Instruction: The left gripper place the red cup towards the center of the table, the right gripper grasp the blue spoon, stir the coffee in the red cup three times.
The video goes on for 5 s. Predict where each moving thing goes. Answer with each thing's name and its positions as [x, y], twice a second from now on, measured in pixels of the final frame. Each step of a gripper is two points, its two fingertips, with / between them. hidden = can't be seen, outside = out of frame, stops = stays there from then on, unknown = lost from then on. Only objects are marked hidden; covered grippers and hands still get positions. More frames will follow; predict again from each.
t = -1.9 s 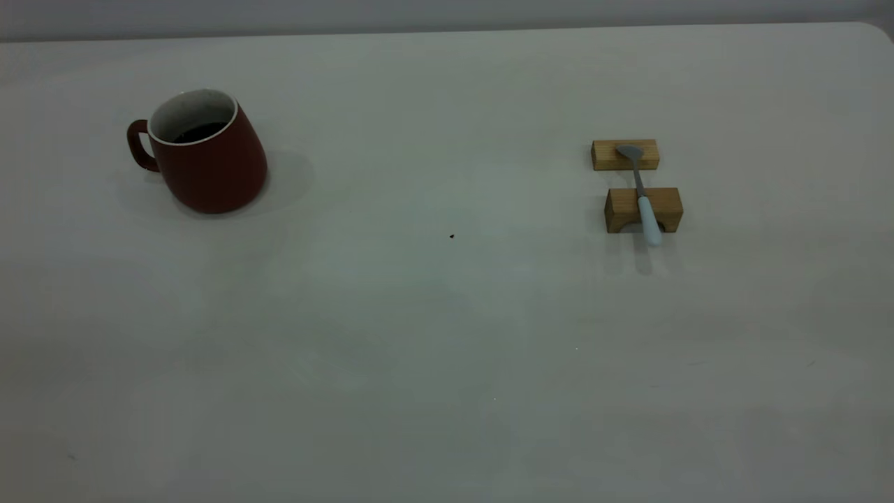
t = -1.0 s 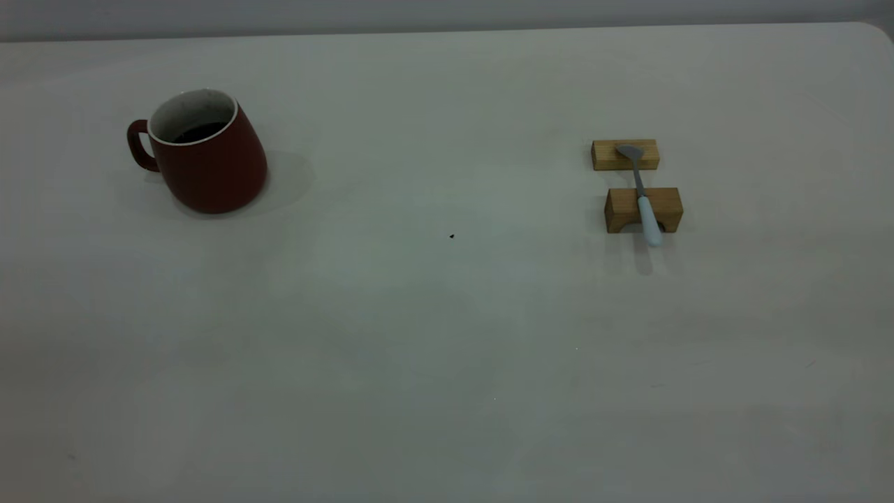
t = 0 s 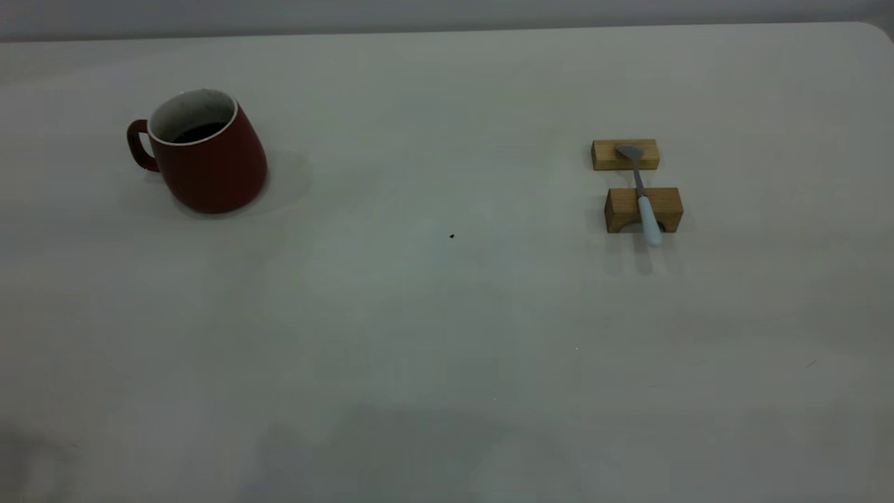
red cup: [203, 151] [203, 151] [203, 151] [203, 151] [203, 151] [206, 150] [212, 149] [218, 148] [290, 149] [369, 153] [388, 155]
robot's left gripper: outside outside outside outside outside [19, 126]/[42, 168] [103, 148]/[108, 192] [138, 180]/[139, 222] [238, 176]/[235, 220] [325, 178]/[323, 224] [304, 162]/[310, 208]

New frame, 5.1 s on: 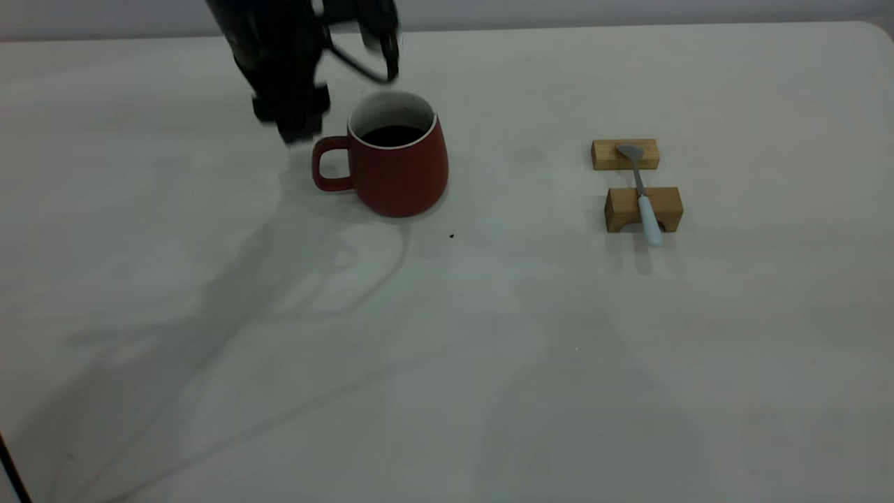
robot's left gripper: [296, 136]/[306, 182] outside/[211, 25] outside outside outside outside outside stops

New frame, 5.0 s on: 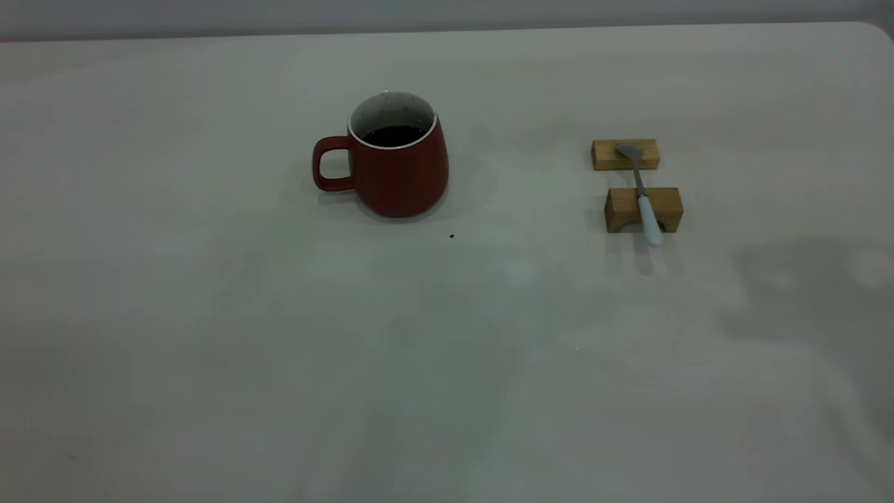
blue-handled spoon: [641, 196] [641, 196] [641, 196] [641, 196] [641, 196] [645, 197] [655, 193] [604, 128] [487, 46] [437, 17] [419, 39]
robot's right gripper: outside [752, 98]/[803, 98] [688, 187]/[733, 187] [628, 215]/[671, 213] [630, 245]/[673, 241] [630, 262]/[673, 258] [646, 263]/[658, 262] [618, 173]/[631, 175] [462, 87]/[469, 102] [406, 20]/[409, 38] [394, 19]/[393, 31]

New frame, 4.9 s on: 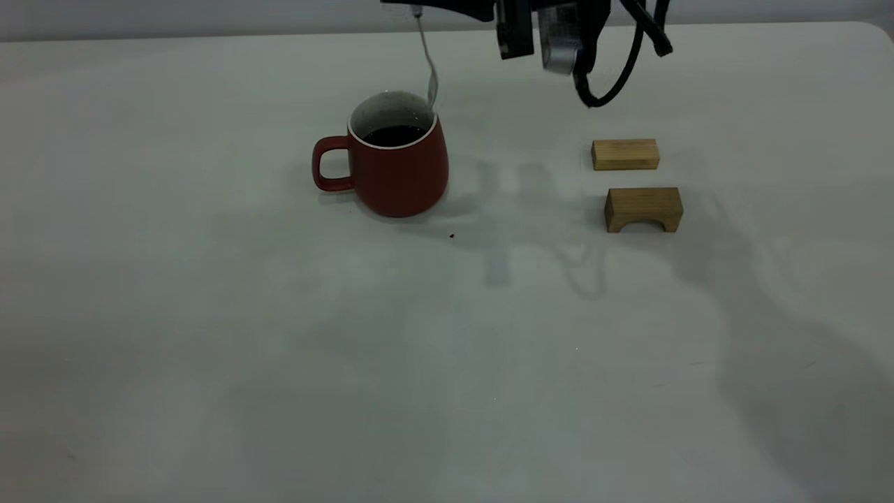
blue-handled spoon: [425, 46] [397, 22] [399, 62] [408, 74] [418, 86] [414, 96] [408, 105] [411, 91] [409, 94] [403, 121] [401, 138]
robot's right gripper: [397, 18]/[396, 31] outside [372, 47]/[370, 57] [371, 104]/[369, 113] [388, 78]/[386, 88] [344, 95]/[343, 105] [397, 94]/[395, 104] [337, 93]/[336, 104] [405, 89]/[403, 98] [392, 109]/[390, 121] [376, 99]/[393, 160]

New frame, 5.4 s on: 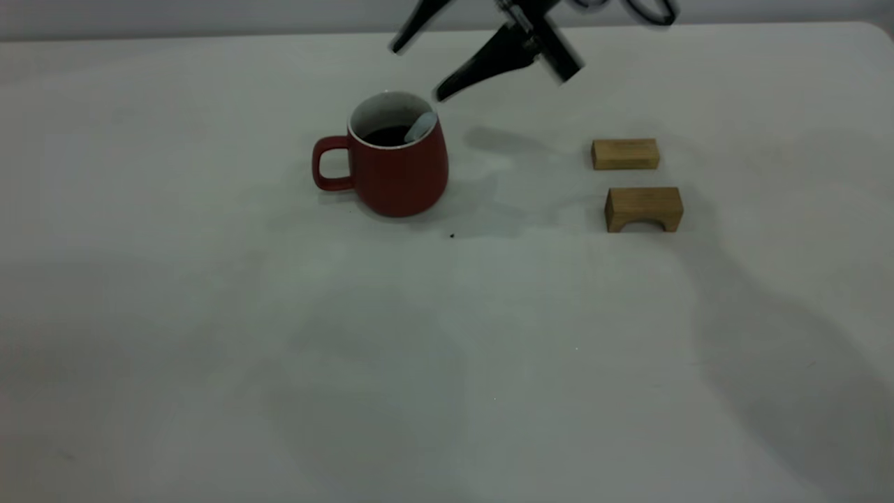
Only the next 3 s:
robot's right gripper: [396, 73]/[434, 119] outside outside outside outside outside outside

